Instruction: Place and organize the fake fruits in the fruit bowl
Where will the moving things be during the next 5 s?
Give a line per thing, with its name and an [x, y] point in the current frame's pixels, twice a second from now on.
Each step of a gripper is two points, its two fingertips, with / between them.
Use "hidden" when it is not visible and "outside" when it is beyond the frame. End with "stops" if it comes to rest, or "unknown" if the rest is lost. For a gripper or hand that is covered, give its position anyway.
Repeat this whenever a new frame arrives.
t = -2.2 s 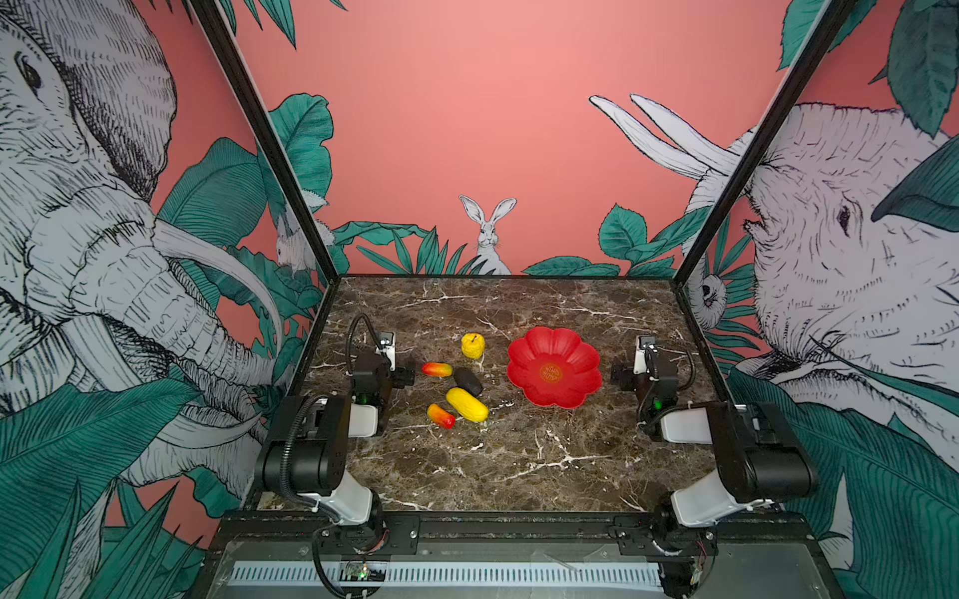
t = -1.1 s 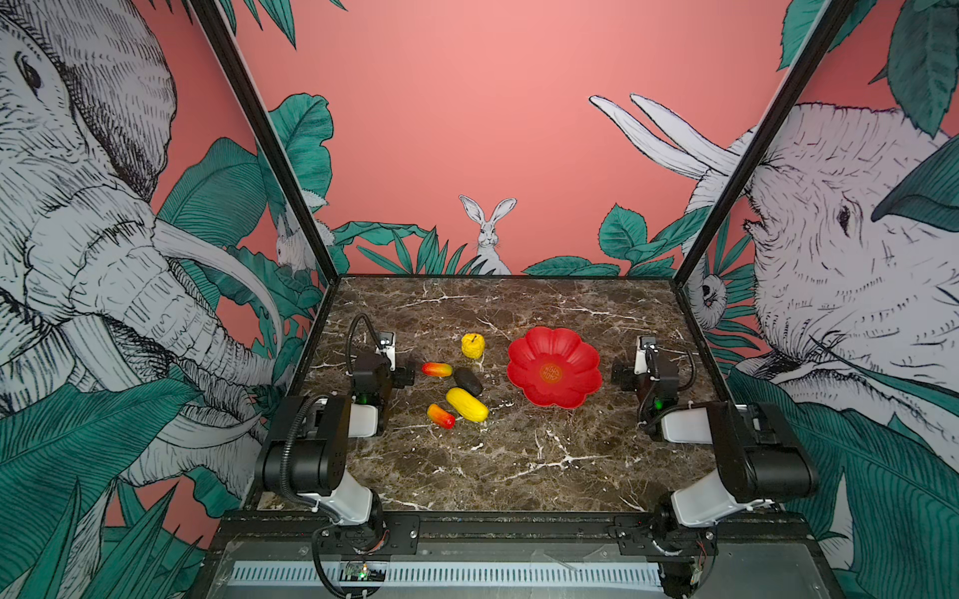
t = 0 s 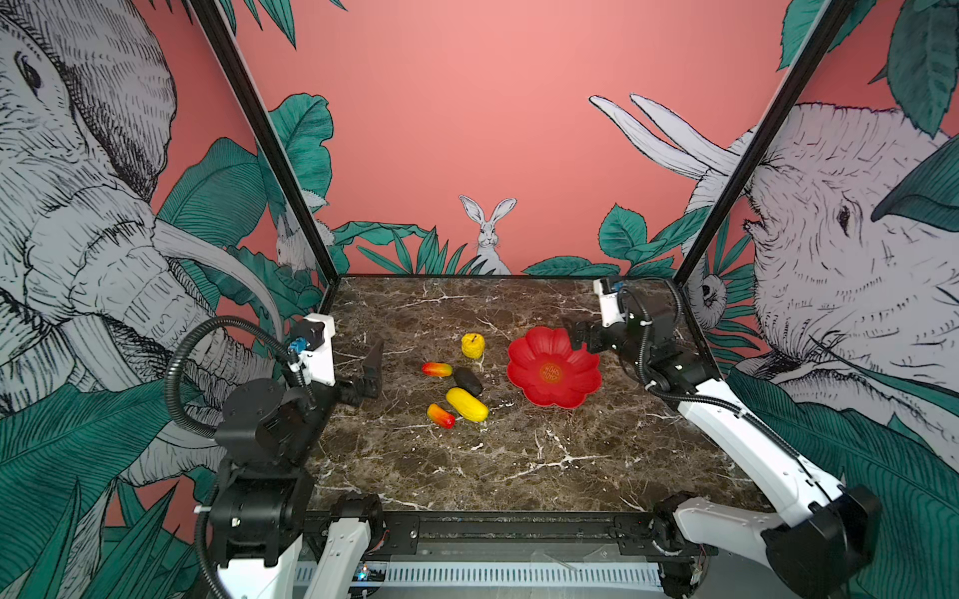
long yellow fruit: [466, 404] [466, 404] [466, 404] [466, 404] [486, 383] [544, 347] [566, 361] stops
left gripper: [297, 343]/[379, 341] [324, 378]/[391, 377] [333, 379]/[397, 378] [341, 376]/[403, 375] [345, 374]/[407, 374] stops
right gripper: [566, 320]/[626, 308] [489, 392]/[524, 363] [463, 414]/[487, 385] [462, 414]/[482, 393] [484, 394]/[500, 378] [543, 358]/[558, 343] [563, 368]/[578, 356] [559, 365]/[578, 353] [536, 353]/[570, 336] [487, 345]/[519, 329] [463, 347]/[489, 334]

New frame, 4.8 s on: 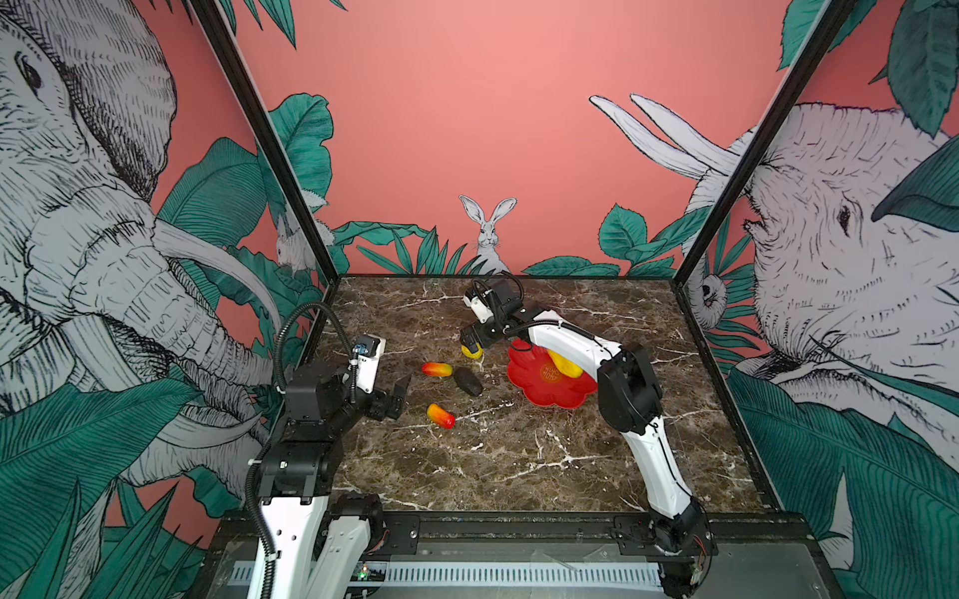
yellow pear with stem: [474, 346] [474, 346] [479, 344] [520, 348] [577, 371] [571, 376] stops
right gripper: [462, 346]/[491, 332] [464, 348]/[485, 337] [470, 346]/[490, 335] [509, 350]/[530, 339] [563, 374]/[586, 364] [559, 380]/[580, 369] [558, 383]/[581, 372] [551, 378]/[581, 364] [535, 368]/[571, 354] [457, 383]/[486, 366] [456, 385]/[479, 370]

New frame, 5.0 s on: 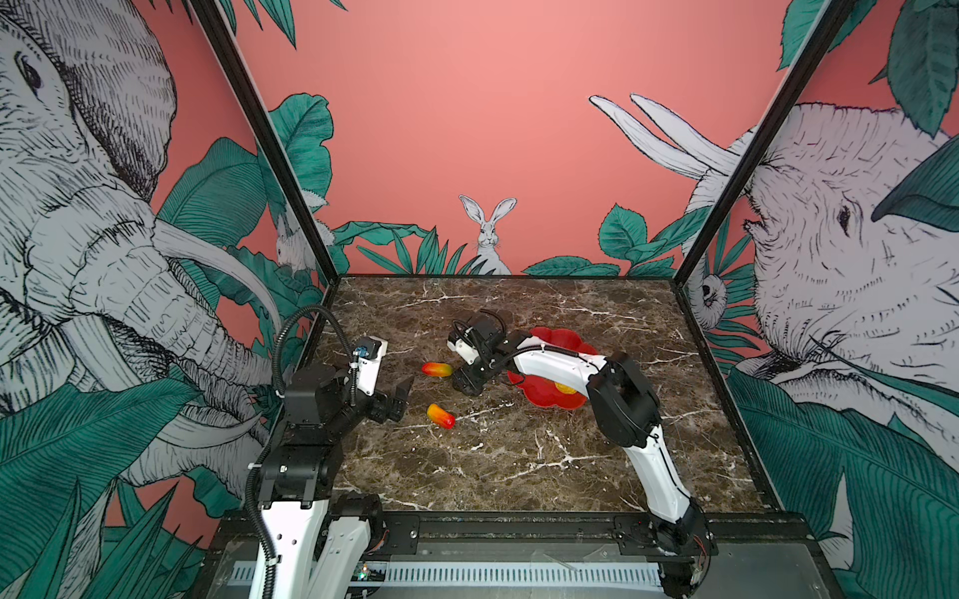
dark avocado: [468, 380] [473, 378] [515, 359] [537, 361] [540, 364] [539, 364] [539, 364] hidden [539, 364] stops
right gripper: [456, 385]/[479, 370] [464, 384]/[481, 370] [507, 365]/[523, 351] [529, 367]/[546, 355] [532, 370]/[549, 358] [526, 367]/[551, 352] [526, 365]/[556, 347] [507, 370]/[540, 347] [458, 399]/[488, 379] [432, 419]/[456, 404] [434, 421]/[451, 410]

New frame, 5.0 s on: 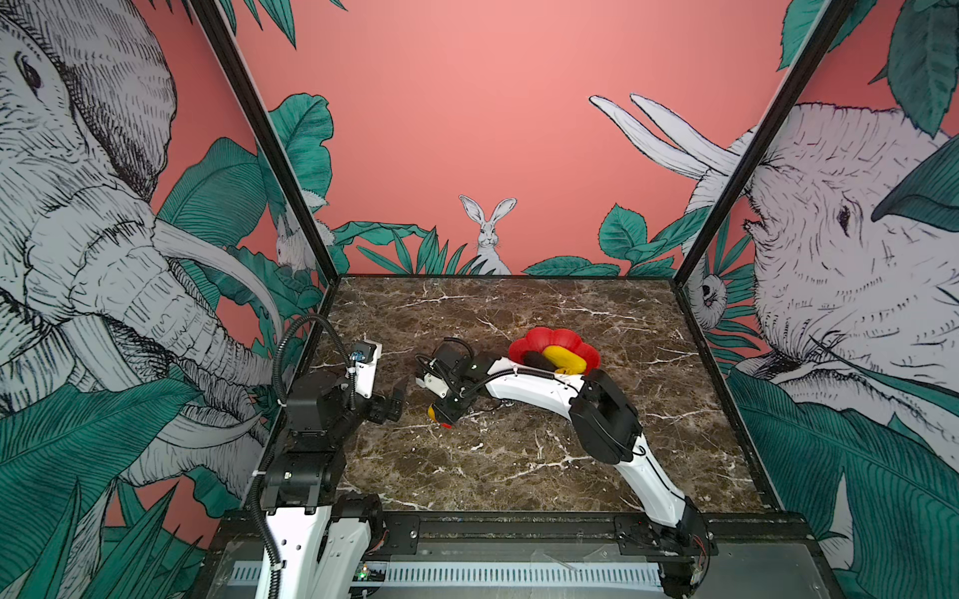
red-yellow mango: [441, 416] [442, 416] [464, 397] [527, 366] [535, 373] stops
right gripper: [435, 421]/[451, 410] [437, 421]/[452, 410] [460, 403]/[475, 391] [523, 373]/[538, 360] [529, 379]/[544, 367] [526, 380]/[543, 368] [522, 377]/[546, 363] [496, 373]/[521, 356] [443, 374]/[462, 353] [434, 380]/[448, 358] [434, 380]/[444, 361]

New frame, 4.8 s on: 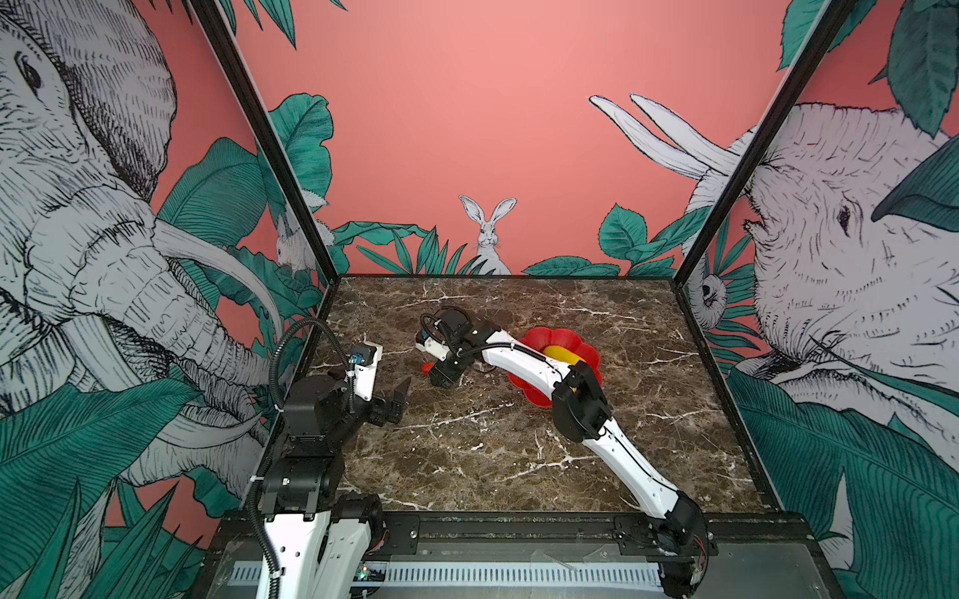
red-yellow mango: [436, 368] [437, 369] [441, 371] [480, 367] [540, 376] [560, 390] stops
right gripper: [433, 380]/[444, 361] [436, 379]/[445, 362] [440, 380]/[448, 364] [480, 377]/[490, 360] [541, 386]/[552, 369] [560, 400]/[571, 384] [555, 401]/[566, 386] [553, 402]/[569, 384] [565, 383]/[593, 359] [622, 370]/[677, 367] [622, 362]/[677, 362]

